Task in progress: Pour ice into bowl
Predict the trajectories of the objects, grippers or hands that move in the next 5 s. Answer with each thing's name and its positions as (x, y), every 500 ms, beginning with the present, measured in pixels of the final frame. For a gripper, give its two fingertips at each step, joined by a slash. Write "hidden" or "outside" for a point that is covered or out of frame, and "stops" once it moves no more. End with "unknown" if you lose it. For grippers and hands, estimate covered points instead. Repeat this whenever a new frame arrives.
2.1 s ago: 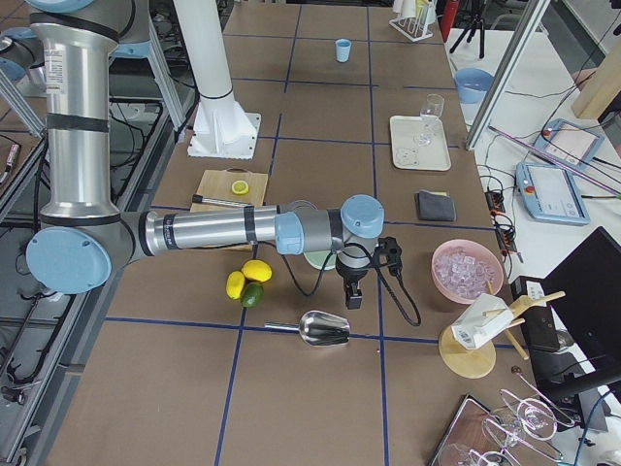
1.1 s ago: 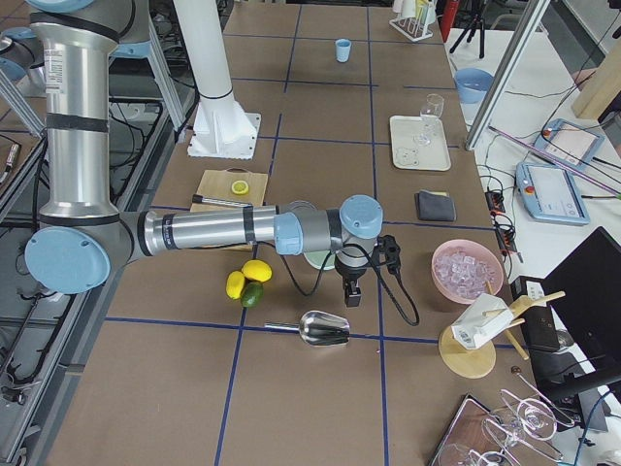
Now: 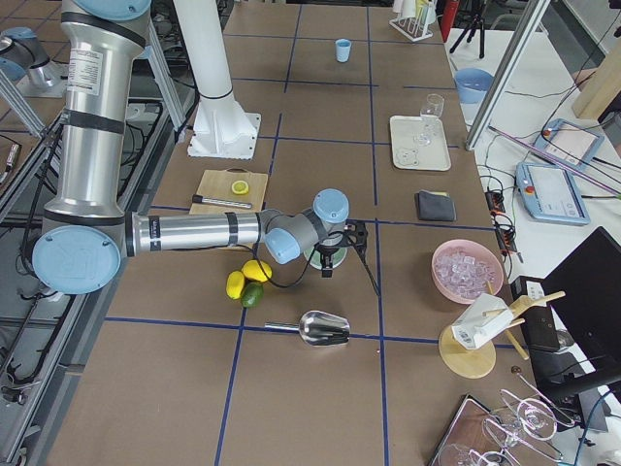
pale green bowl: (325, 254) (325, 254) (326, 254) (329, 238) (334, 214) (334, 156) (334, 117) stops
robot's left gripper: outside outside outside outside outside outside outside outside outside (359, 1)/(351, 6) (350, 13)/(343, 16)
robot's right gripper: (324, 247)/(325, 272) (320, 254)/(319, 278) (318, 260)/(317, 278) (323, 259)/(322, 261) (330, 226)/(330, 227) (330, 159)/(330, 160) (324, 123)/(324, 124) (324, 124)/(324, 125) (326, 117)/(322, 125) (340, 106)/(331, 123) (341, 118)/(332, 137)

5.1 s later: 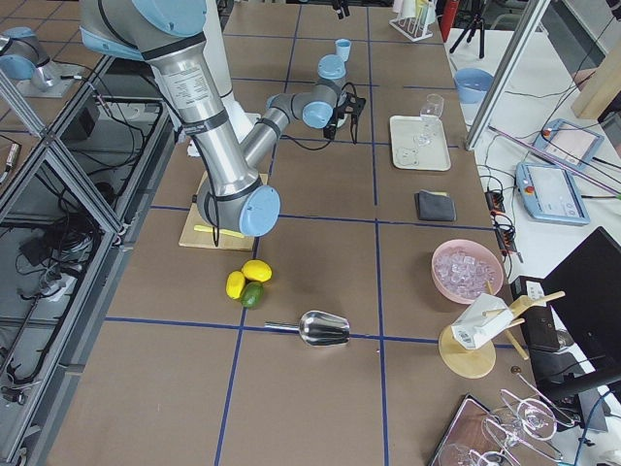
robot's left gripper: (348, 15)/(341, 18) (342, 22)/(338, 28) (335, 35)/(334, 41) (331, 40)/(331, 48) (334, 42)/(334, 51) (338, 45)/(337, 55) (343, 43)/(343, 53) (347, 45)/(348, 55) stops

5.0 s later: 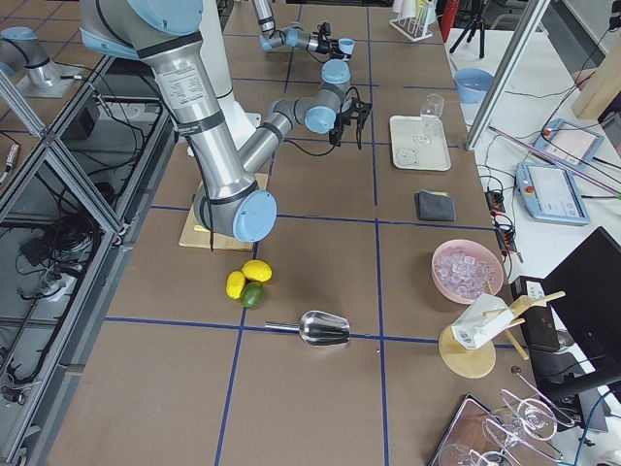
light blue cup: (345, 49) (348, 48) (349, 50) (344, 62) (339, 74) hidden hidden hidden hidden hidden hidden
robot's left gripper: (350, 46)/(351, 55) (352, 46)/(353, 53) (359, 47)/(356, 56) (359, 54)/(354, 66) (348, 73)/(341, 87) (345, 80)/(338, 94) (343, 86)/(337, 98) (343, 86)/(336, 94) stops

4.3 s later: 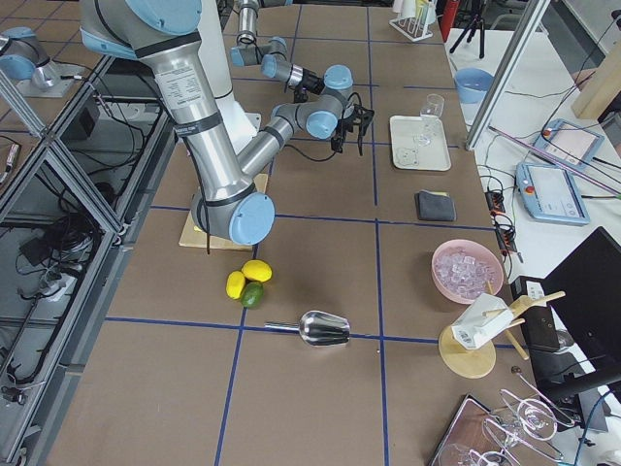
light blue cup: hidden hidden hidden (335, 70) (333, 62) (332, 57) (332, 57) (334, 55) (336, 52) stops
robot's left gripper: (342, 89)/(335, 93) (343, 87)/(336, 92) (343, 79)/(336, 87) (340, 67)/(334, 80) (337, 59)/(335, 73) (335, 53)/(336, 65) (335, 55)/(338, 65) (340, 52)/(343, 61) (341, 45)/(344, 53) stops

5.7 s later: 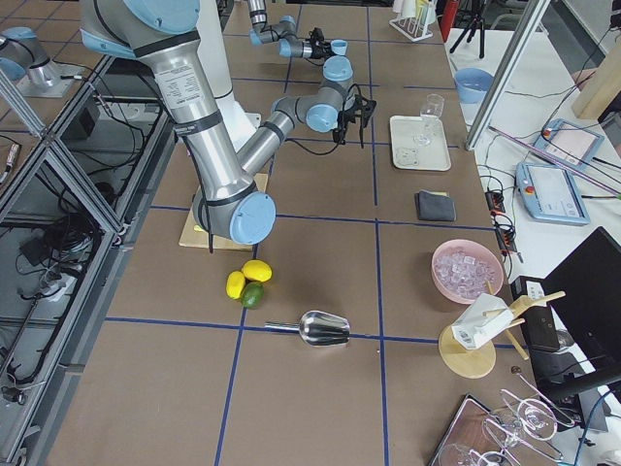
robot's left gripper: (342, 47)/(346, 55) (341, 46)/(345, 56) (341, 41)/(344, 53) (338, 41)/(340, 52) (334, 47)/(335, 58) (327, 50)/(327, 62) (320, 51)/(319, 60) (319, 38)/(316, 46) (321, 19)/(316, 26) (329, 19)/(322, 27) (355, 17)/(347, 27)
robot's right gripper: (352, 123)/(342, 143) (352, 123)/(342, 143) (352, 120)/(342, 140) (352, 118)/(342, 138) (351, 117)/(342, 137) (351, 116)/(342, 137) (351, 116)/(341, 136) (351, 116)/(341, 137) (349, 116)/(339, 137) (336, 108)/(327, 128) (329, 103)/(321, 121)

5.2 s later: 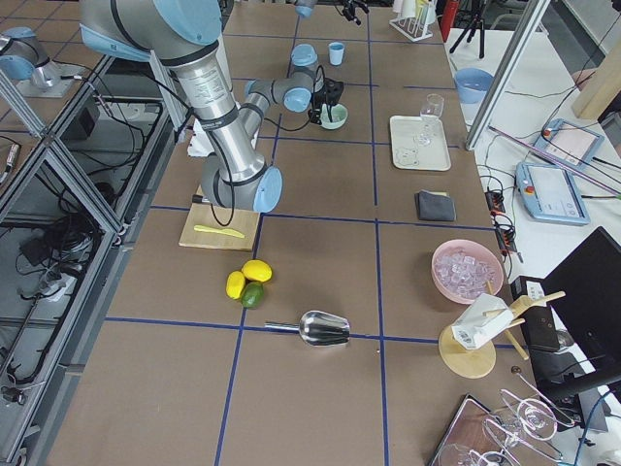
pale green bowl: (334, 116) (334, 116) (334, 116) (332, 128) (331, 144) (329, 160) (330, 192) (331, 228) (328, 240) stops
robot's left gripper: (369, 11)/(361, 22) (380, 7)/(373, 19) (380, 7)/(373, 18) (379, 6)/(372, 18) (376, 6)/(370, 18) (371, 6)/(365, 17) stops
robot's right gripper: (328, 105)/(319, 123) (329, 112)/(321, 128) (332, 119)/(326, 132) (329, 122)/(329, 124) (326, 128)/(325, 129) (324, 164)/(323, 165) (322, 204)/(322, 205) (330, 247)/(330, 248) (326, 259)/(326, 261) stops

